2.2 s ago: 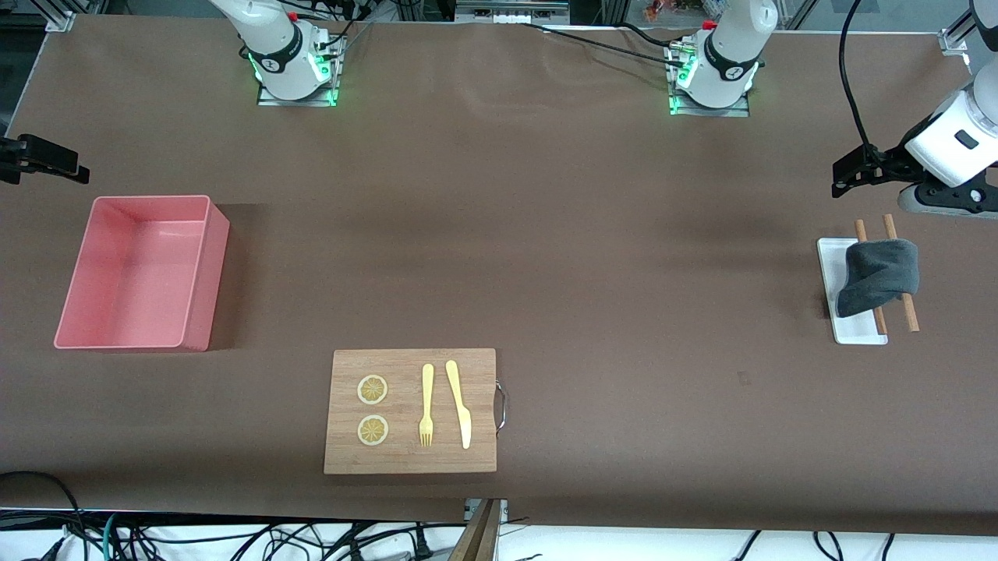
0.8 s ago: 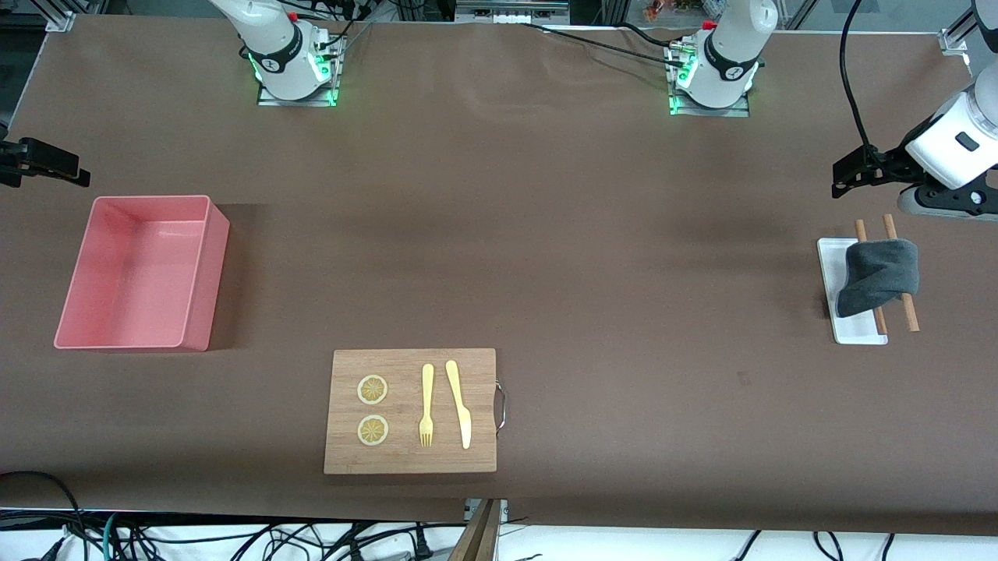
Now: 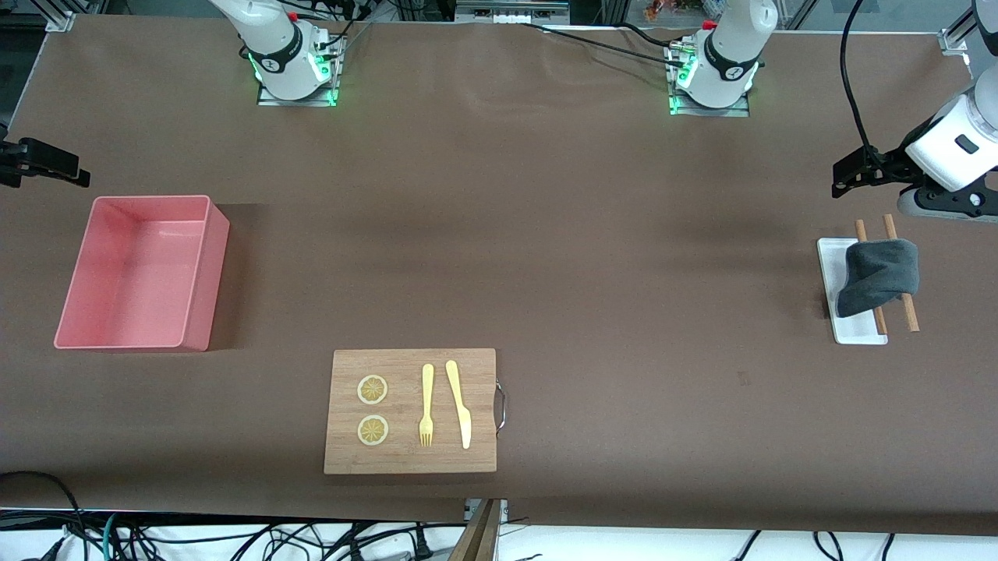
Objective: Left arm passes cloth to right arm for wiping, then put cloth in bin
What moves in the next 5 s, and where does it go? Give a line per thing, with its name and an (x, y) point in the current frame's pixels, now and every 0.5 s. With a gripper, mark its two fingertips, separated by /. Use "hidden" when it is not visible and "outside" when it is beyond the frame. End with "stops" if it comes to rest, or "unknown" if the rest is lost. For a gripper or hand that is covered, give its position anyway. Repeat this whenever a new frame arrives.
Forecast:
grey and pink cloth: (878, 274) (878, 274) (878, 274) (878, 274) (877, 274) (875, 276) (873, 277) (878, 277) (888, 270) (868, 265) (790, 273)
robot's left gripper: (836, 192)/(898, 197) (860, 193)/(921, 206) (902, 227)/(956, 253) (924, 256)/(964, 292) (883, 271)/(902, 311) (882, 286)/(890, 307) (884, 291)/(887, 300) (885, 292)/(886, 293) (909, 259)/(909, 261) (888, 255)/(889, 256) (855, 264)/(854, 265)
robot's right gripper: (21, 181)/(85, 181) (21, 181)/(85, 181) (21, 181)/(85, 181) (21, 181)/(85, 182) (21, 182)/(85, 182) (21, 184)/(84, 184) (21, 184)/(85, 184) (21, 184)/(85, 184) (22, 185)/(86, 184) (30, 192)/(93, 192) (54, 212)/(113, 210)

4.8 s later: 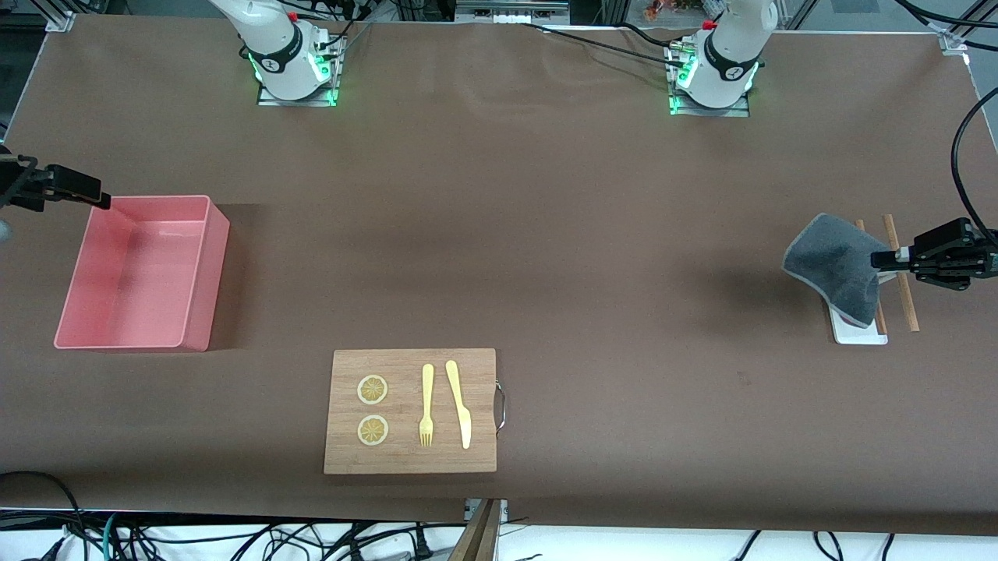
grey and pink cloth: (836, 268) (729, 279) (634, 297) (561, 309) (517, 296) (501, 283) stops
robot's left gripper: (872, 260)/(872, 261) (780, 269)/(779, 270) (662, 285)/(662, 286) (569, 297)/(569, 298) (521, 280)/(522, 281) (507, 264)/(508, 266) stops
robot's right gripper: (45, 205)/(106, 203) (57, 213)/(116, 212) (139, 229)/(193, 235) (256, 247)/(296, 266) (338, 257)/(373, 278) (380, 262)/(413, 274) (407, 267)/(435, 278) (446, 259)/(472, 271) (439, 267)/(462, 282) (417, 284)/(433, 300) (435, 279)/(450, 288)

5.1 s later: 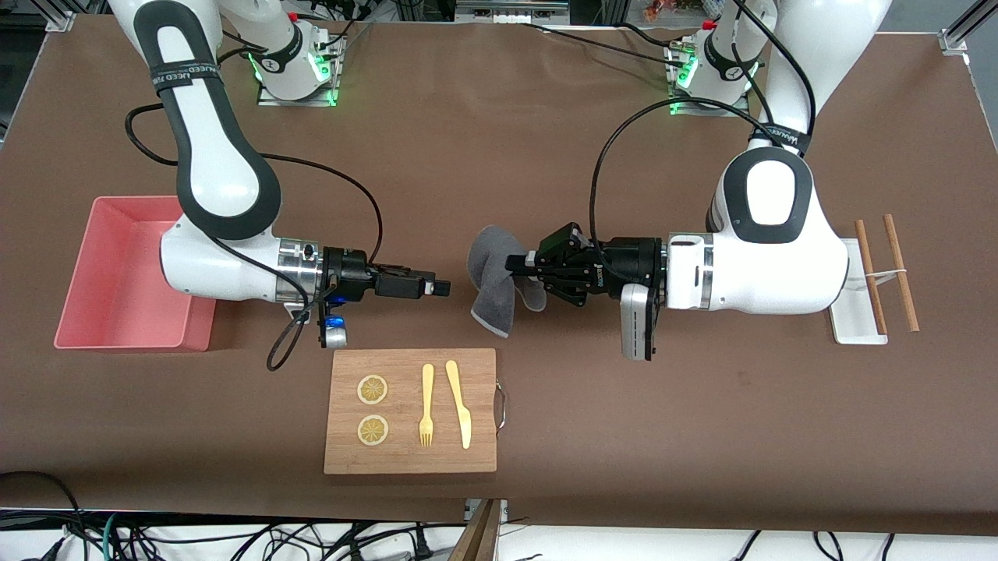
robot's right gripper: (435, 279)/(450, 288) (439, 278)/(452, 283) (462, 268)/(467, 272) (472, 270)/(473, 277) (481, 270)/(481, 276) (476, 272)/(474, 278) (468, 275)/(464, 283) (473, 273)/(464, 281) (478, 271)/(473, 275) (477, 283)/(474, 287) (476, 286)/(476, 286)

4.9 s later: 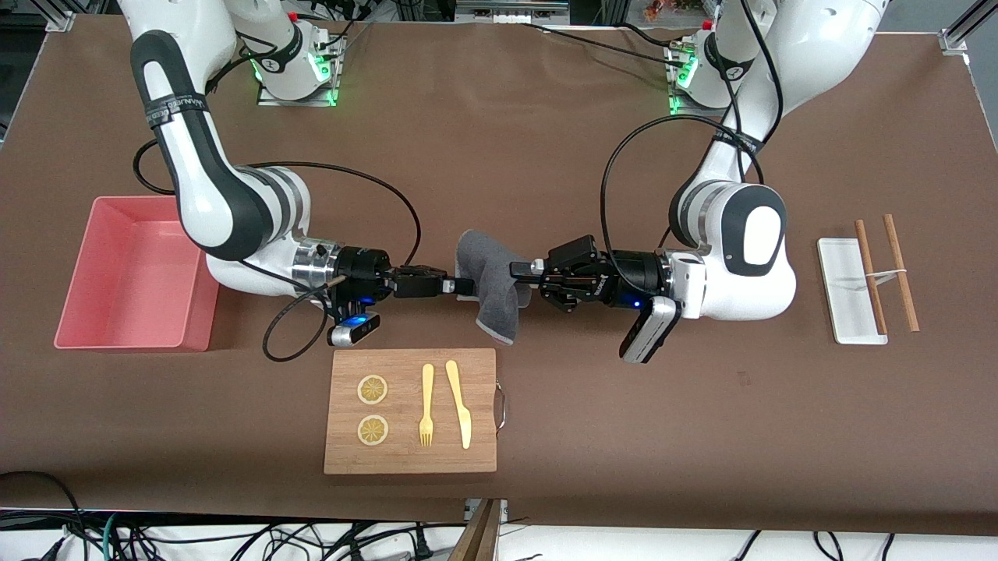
grey and pink cloth: (491, 284) (479, 293) (407, 321) (463, 300) (416, 281) (389, 270) (353, 264) (332, 266) (318, 272) (351, 281) (396, 289)
robot's left gripper: (510, 271)/(510, 272) (513, 263)/(509, 279) (544, 237)/(540, 286) (600, 248)/(610, 299) (726, 253)/(754, 303) (839, 229)/(888, 275) (868, 201)/(931, 228) (835, 174)/(897, 197) (853, 179)/(916, 196) (867, 183)/(930, 199) (867, 183)/(930, 199)
robot's right gripper: (475, 286)/(475, 286) (474, 284)/(474, 284) (447, 292)/(448, 292) (434, 278)/(435, 278) (386, 242)/(387, 242) (346, 233)/(346, 233) (294, 237)/(294, 237) (236, 250)/(237, 250) (296, 270)/(297, 270) (352, 275)/(353, 275) (415, 275)/(415, 275)

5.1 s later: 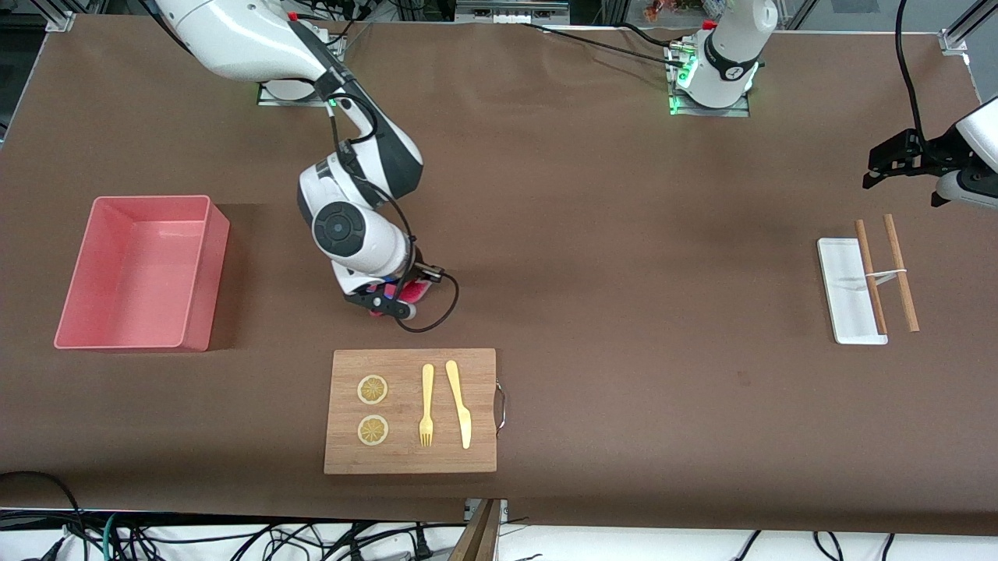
grey and pink cloth: (404, 290) (440, 286) (426, 283) (390, 286) (327, 285) (297, 281) (217, 257) (128, 231) (103, 226) (134, 235) (146, 243)
robot's right gripper: (424, 275)/(424, 275) (462, 276)/(462, 276) (410, 277)/(410, 278) (328, 280)/(329, 280) (264, 272)/(264, 272) (252, 254)/(253, 254) (199, 228)/(200, 228) (72, 191)/(72, 191) (39, 191)/(40, 191) (77, 204)/(78, 204) (117, 216)/(118, 216)

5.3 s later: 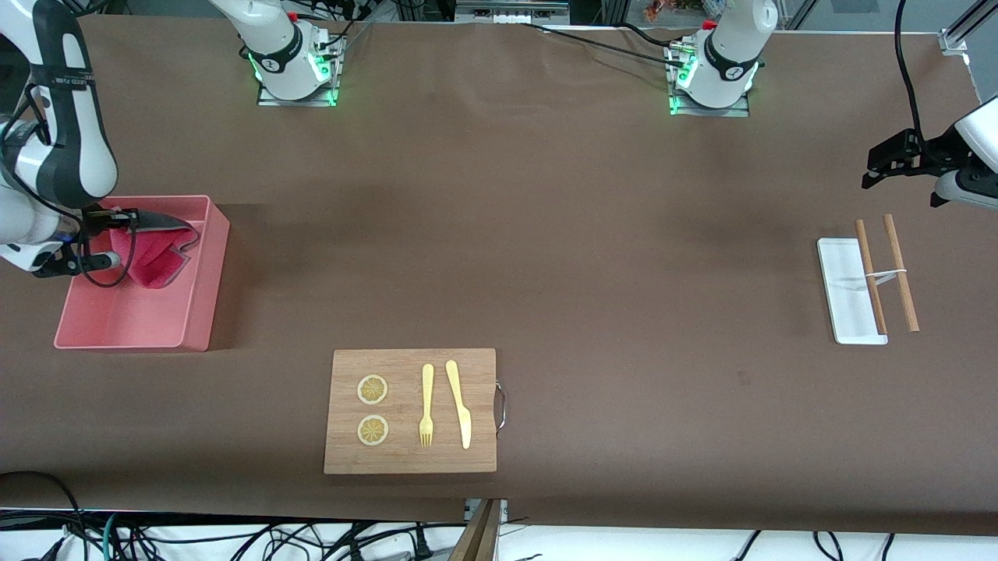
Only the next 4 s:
grey and pink cloth: (153, 248) (157, 250) (157, 257) (157, 264) stops
robot's right gripper: (132, 222)/(133, 222) (151, 238)/(151, 238) (145, 270)/(145, 270) (163, 282)/(163, 282) (143, 285)/(172, 283) (99, 275)/(150, 268) (34, 251)/(100, 240) (44, 186)/(111, 184) (70, 173)/(135, 177)

